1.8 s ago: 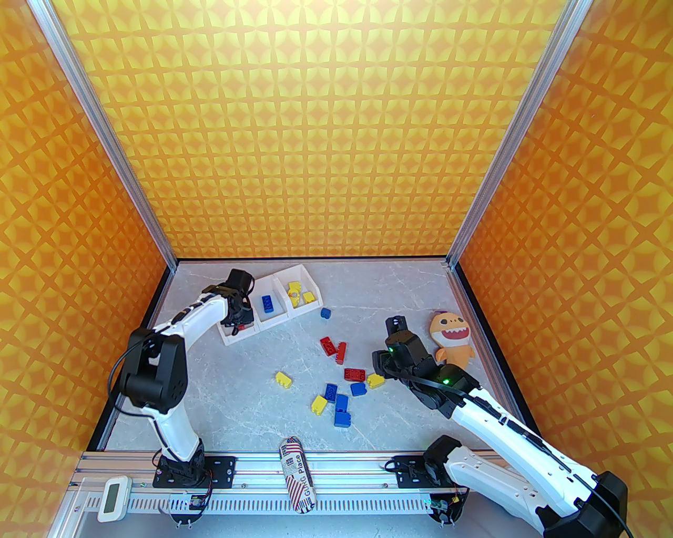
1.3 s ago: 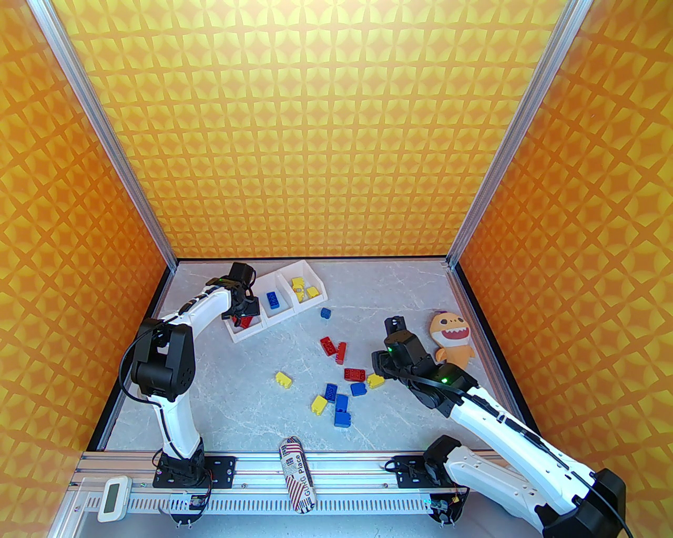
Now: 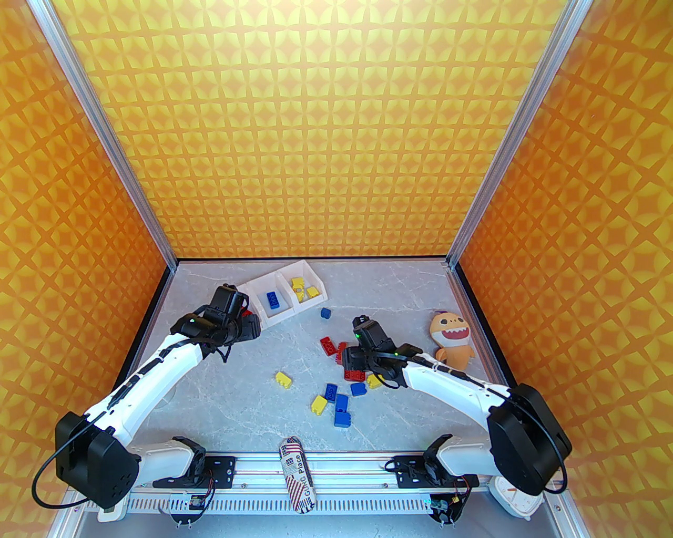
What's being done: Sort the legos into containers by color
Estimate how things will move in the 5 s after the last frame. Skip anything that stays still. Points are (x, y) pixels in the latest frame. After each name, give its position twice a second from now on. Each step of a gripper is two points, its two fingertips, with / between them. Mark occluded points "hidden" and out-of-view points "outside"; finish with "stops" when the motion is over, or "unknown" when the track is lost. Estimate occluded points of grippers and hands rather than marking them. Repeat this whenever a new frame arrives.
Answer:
red lego brick: (341, 353) (341, 353) (341, 353) (340, 353) hidden hidden (299, 318) (258, 306) (241, 302) (252, 315) (253, 315)
left gripper: (247, 335)/(259, 331) (247, 337)/(259, 333) (249, 338)/(260, 334) (249, 338)/(261, 334) (248, 339)/(260, 335) (242, 339)/(253, 335) (232, 340)/(243, 335) (225, 343)/(236, 337) (223, 344)/(235, 338) (226, 345)/(237, 340) (238, 352)/(249, 349)
right gripper: (344, 363)/(357, 365) (338, 362)/(353, 363) (334, 359)/(349, 360) (332, 356)/(346, 357) (334, 355)/(345, 356) (323, 344)/(333, 345) (297, 325)/(307, 327) (256, 312)/(265, 315) (237, 305)/(247, 307) (237, 308)/(254, 310) (275, 316)/(290, 318)

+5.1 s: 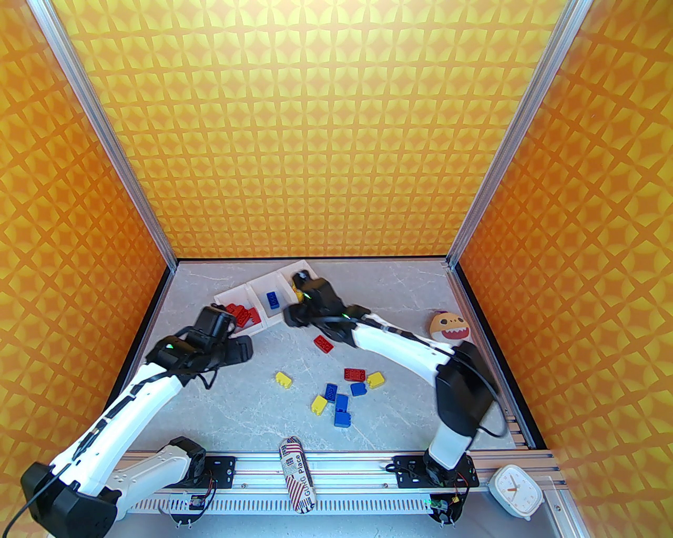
yellow lego brick: (284, 379) (284, 379) (284, 379) (284, 379) (283, 376) (294, 334) hidden hidden (297, 279) stops
left gripper: (241, 354)/(252, 351) (265, 373)/(277, 372) (259, 373)/(270, 371) (254, 373)/(264, 370) (252, 373)/(263, 370) (255, 347)/(267, 344) (260, 343)/(273, 340) (268, 347)/(281, 344) (281, 360)/(294, 359) (297, 380)/(310, 380) (316, 390)/(328, 390)
right gripper: (285, 318)/(300, 320) (312, 342)/(325, 346) (297, 364)/(310, 369) (281, 387)/(294, 392) (279, 385)/(290, 390) (290, 340)/(299, 346) (297, 302)/(307, 306) (302, 282)/(314, 285) (314, 296)/(327, 298) (332, 318)/(345, 321) (343, 331)/(355, 334)

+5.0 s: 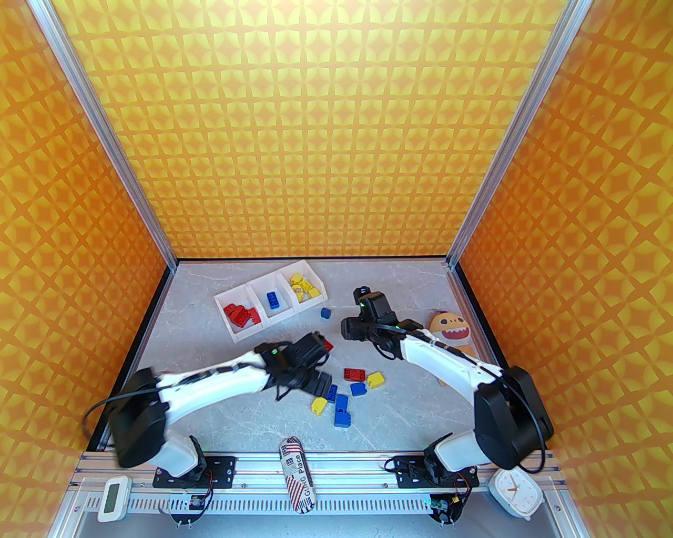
red lego brick: (323, 344) (324, 344) (325, 344) (326, 345) (325, 345) (324, 345) hidden hidden (238, 314) stops
left gripper: (316, 390)/(328, 390) (317, 371)/(333, 371) (319, 352)/(337, 351) (321, 344)/(338, 343) (320, 345)/(334, 345) (304, 339)/(316, 340) (267, 322)/(279, 322) (236, 311)/(248, 310) (235, 311)/(251, 309) (257, 340)/(272, 337) (263, 353)/(277, 351)
right gripper: (343, 331)/(355, 334) (352, 333)/(364, 336) (361, 335)/(373, 338) (365, 336)/(377, 339) (365, 337)/(377, 340) (365, 337)/(377, 340) (365, 337)/(377, 340) (363, 338)/(376, 341) (357, 338)/(370, 342) (341, 326)/(355, 329) (328, 319)/(343, 321)

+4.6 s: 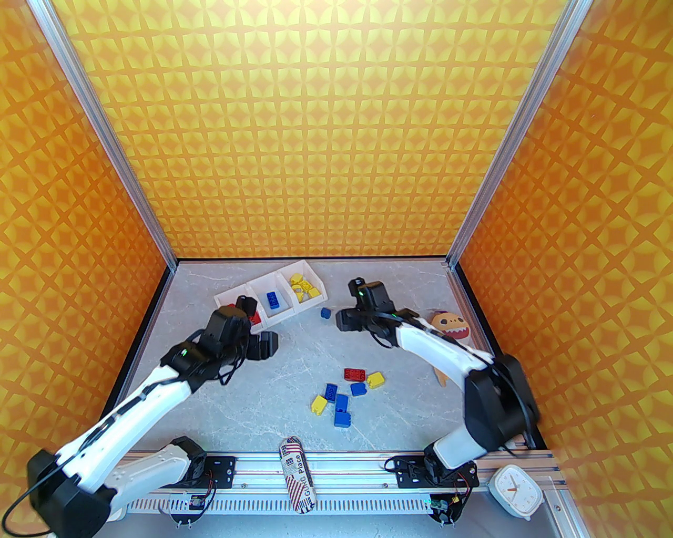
small blue lego brick: (326, 313) hidden hidden hidden hidden hidden hidden hidden (271, 312) stops
left gripper: (262, 347)/(277, 345) (263, 355)/(278, 353) (264, 364)/(279, 360) (262, 365)/(276, 362) (260, 366)/(275, 363) (259, 366)/(274, 363) (258, 367)/(273, 364) (256, 370)/(270, 367) (254, 371)/(268, 368) (260, 376)/(274, 374) (275, 387)/(289, 386)
right gripper: (338, 323)/(351, 326) (326, 318)/(341, 320) (314, 314)/(330, 314) (317, 315)/(329, 314) (314, 313)/(325, 313) (307, 310)/(318, 310) (295, 302)/(306, 304) (273, 290)/(285, 291) (274, 293)/(290, 294) (295, 305)/(309, 308) (319, 331)/(333, 334)

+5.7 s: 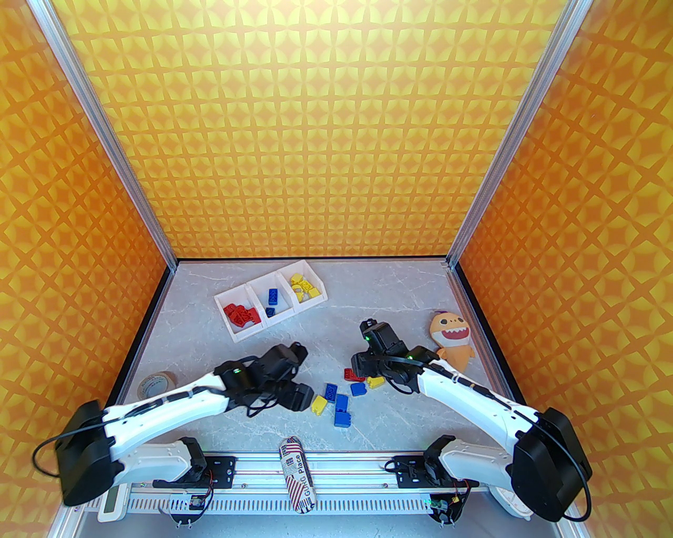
blue lego brick: (330, 392) (330, 392) (330, 392) (329, 390) (322, 379) (319, 371) (318, 371) (318, 370) hidden hidden (284, 307)
left gripper: (297, 402)/(309, 403) (310, 397)/(323, 400) (323, 392)/(336, 396) (322, 390)/(334, 394) (317, 377)/(327, 379) (313, 368)/(328, 371) (313, 369)/(329, 372) (312, 359)/(324, 362) (304, 336)/(316, 337) (289, 316)/(304, 317) (275, 297)/(293, 296)
right gripper: (353, 367)/(366, 370) (360, 366)/(373, 369) (367, 365)/(380, 368) (368, 365)/(380, 368) (368, 365)/(381, 368) (369, 365)/(381, 368) (370, 365)/(383, 368) (372, 366)/(384, 369) (372, 367)/(385, 370) (371, 371)/(384, 374) (370, 375)/(383, 379)

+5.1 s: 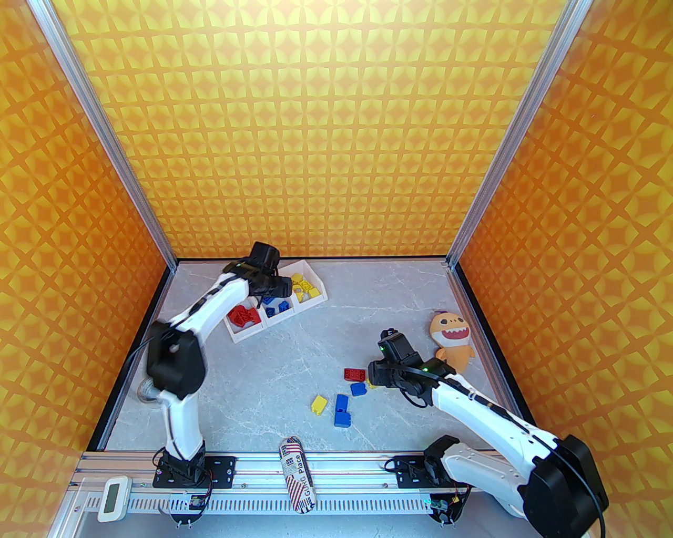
yellow lego brick: (375, 380) (375, 380) hidden hidden hidden hidden hidden hidden (305, 279) stops
left gripper: (272, 293)/(290, 292) (276, 318)/(292, 317) (280, 340)/(294, 339) (277, 342)/(292, 339) (273, 346)/(287, 344) (269, 349)/(284, 346) (266, 353)/(281, 350) (264, 357)/(279, 354) (265, 361)/(280, 359) (279, 377)/(293, 374) (306, 385)/(320, 385)
right gripper: (370, 376)/(383, 379) (365, 381)/(379, 384) (364, 384)/(378, 385) (363, 378)/(374, 379) (350, 349)/(360, 350) (318, 303)/(327, 304) (300, 283)/(310, 285) (300, 281)/(312, 283) (310, 291)/(324, 293) (328, 329)/(341, 332) (350, 353)/(363, 357)

